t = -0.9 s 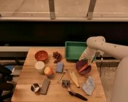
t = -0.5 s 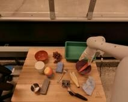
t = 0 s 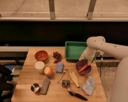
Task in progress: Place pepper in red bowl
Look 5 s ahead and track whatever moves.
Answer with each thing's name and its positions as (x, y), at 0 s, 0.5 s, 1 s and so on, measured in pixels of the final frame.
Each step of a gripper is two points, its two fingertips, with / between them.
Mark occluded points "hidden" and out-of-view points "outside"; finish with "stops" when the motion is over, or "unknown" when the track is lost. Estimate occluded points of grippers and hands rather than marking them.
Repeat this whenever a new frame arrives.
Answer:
red chili pepper: (84, 67) (84, 67) (84, 67) (84, 67) (84, 67) (83, 67) (83, 67) (83, 65) (83, 60) (75, 54) (66, 51)
robot's right gripper: (81, 60)/(90, 65) (81, 60)/(90, 65) (81, 60)/(90, 65) (81, 60)/(90, 65) (81, 62)/(90, 67) (82, 64)/(89, 69) (85, 67)/(86, 67) (85, 65)/(86, 65) (85, 60)/(86, 61) (79, 52)/(80, 52) (67, 49)/(68, 50)

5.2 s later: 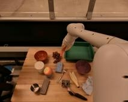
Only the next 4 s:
red chili pepper: (63, 51) (63, 51) (56, 50) (49, 52) (44, 52) (44, 53) (43, 54) stops
robot's right gripper: (65, 49)/(66, 50) (66, 49)/(66, 50) (61, 49)/(61, 49) (51, 49)/(52, 49) (47, 50)/(47, 50) (43, 51)/(45, 51) (42, 50)/(49, 52) (40, 53)/(49, 54) (40, 53)/(49, 55)

